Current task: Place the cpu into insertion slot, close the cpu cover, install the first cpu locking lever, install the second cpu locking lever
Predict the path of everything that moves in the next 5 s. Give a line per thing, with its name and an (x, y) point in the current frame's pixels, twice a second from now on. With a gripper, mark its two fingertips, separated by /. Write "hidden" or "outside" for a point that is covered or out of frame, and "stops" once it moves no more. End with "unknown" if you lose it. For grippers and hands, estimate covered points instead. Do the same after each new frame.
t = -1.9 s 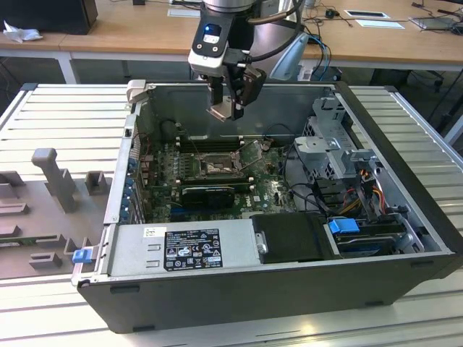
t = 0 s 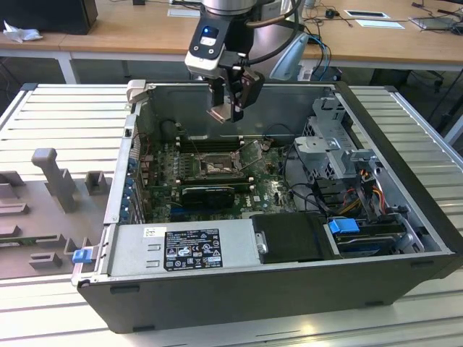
gripper: (236, 121)/(220, 108) (235, 121)/(220, 109) (235, 122)/(221, 109) (235, 123)/(221, 110) (235, 124)/(223, 110) (234, 125)/(223, 111) (234, 126)/(224, 112) (234, 128)/(224, 113) stops

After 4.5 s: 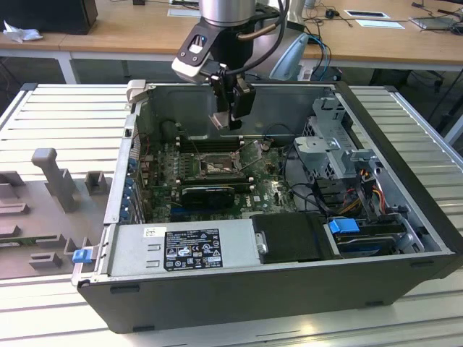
gripper: (234, 129)/(224, 115) (234, 130)/(224, 116) (233, 131)/(224, 116) (233, 131)/(224, 117) (232, 133)/(226, 118) (232, 134)/(226, 118) (232, 135)/(226, 120) (232, 136)/(226, 121) stops

